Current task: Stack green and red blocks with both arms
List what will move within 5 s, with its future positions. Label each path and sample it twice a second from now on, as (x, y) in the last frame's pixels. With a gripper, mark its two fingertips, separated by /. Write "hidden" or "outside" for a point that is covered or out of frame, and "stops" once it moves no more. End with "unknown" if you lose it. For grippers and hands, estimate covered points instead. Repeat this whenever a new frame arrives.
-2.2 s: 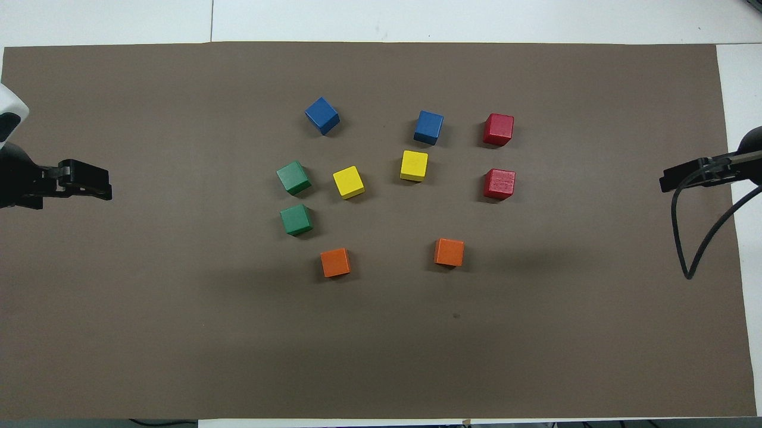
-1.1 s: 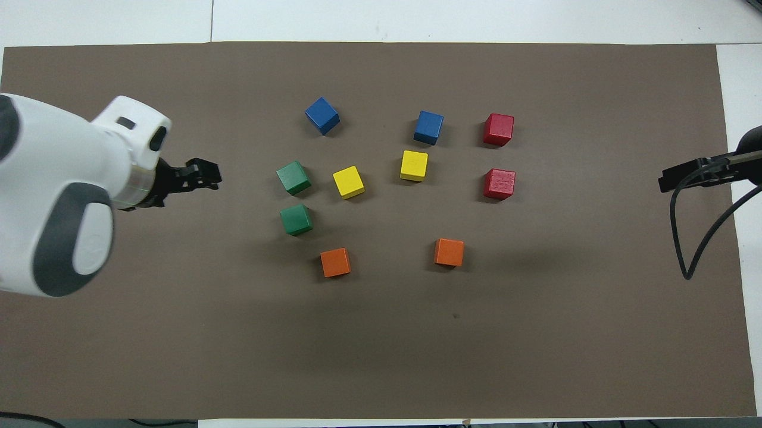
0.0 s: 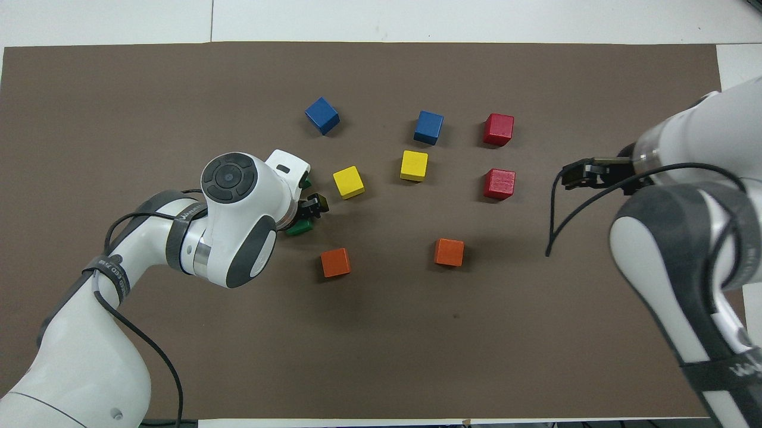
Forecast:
green block: (296, 220) (277, 217) (211, 205) (157, 190) (164, 188) (164, 189) hidden hidden hidden hidden hidden
green block: (293, 177) (293, 177) (293, 177) (293, 177) (293, 177) (293, 177) (293, 177) (293, 177) (293, 177) (267, 175) (225, 172)
red block: (499, 183) (499, 183) (499, 183) (499, 183) (516, 179) (579, 175) (617, 175) (614, 176) stops
robot's left gripper: (314, 210)/(275, 224) (308, 215)/(285, 227) (212, 200)/(188, 206) (175, 192)/(151, 192) (174, 189)/(150, 189) (178, 191)/(154, 194) (180, 151)/(138, 166) (294, 131)/(255, 153) (306, 152)/(270, 173) (315, 164)/(281, 185) (295, 176)/(275, 187)
robot's right gripper: (627, 187)/(572, 183) (543, 190)/(499, 179) (533, 188)/(492, 177) (525, 191)/(487, 182) (519, 186)/(495, 183) (604, 172)/(578, 173) (628, 179)/(603, 182) (624, 178)/(597, 180) (648, 153)/(601, 158) (568, 134)/(522, 129) (525, 127)/(483, 118)

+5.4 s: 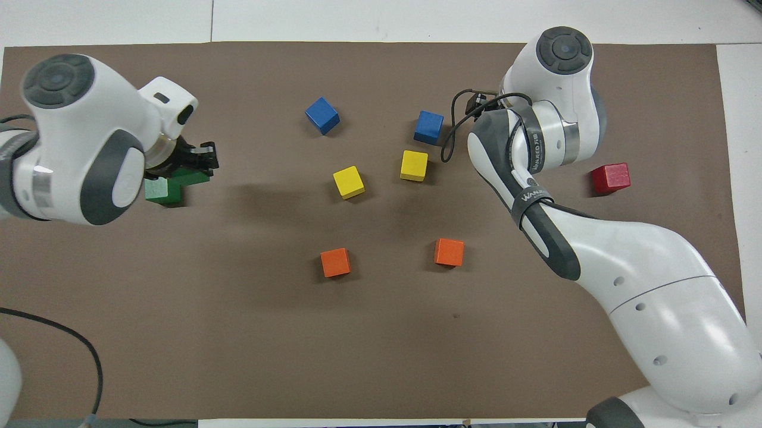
green block: (188, 170) (148, 176) (146, 180) stops
robot's left gripper: (211, 169)/(184, 175) (161, 178)/(135, 180) (157, 186)/(132, 188) (162, 187)/(137, 189) (163, 186)/(138, 187) (167, 192)/(123, 194) (125, 188)/(72, 191) (104, 205)/(45, 208) (114, 205)/(55, 206) (108, 211)/(48, 213) (108, 222)/(48, 223)
robot's right gripper: (519, 125)/(479, 117) (509, 132)/(482, 127) (527, 129)/(503, 127) (638, 166)/(612, 170) (634, 173)/(610, 178) (632, 171)/(607, 177) (636, 170)/(604, 177) (646, 164)/(602, 175) (682, 165)/(629, 178) (707, 189)/(649, 200) (719, 192)/(658, 201)

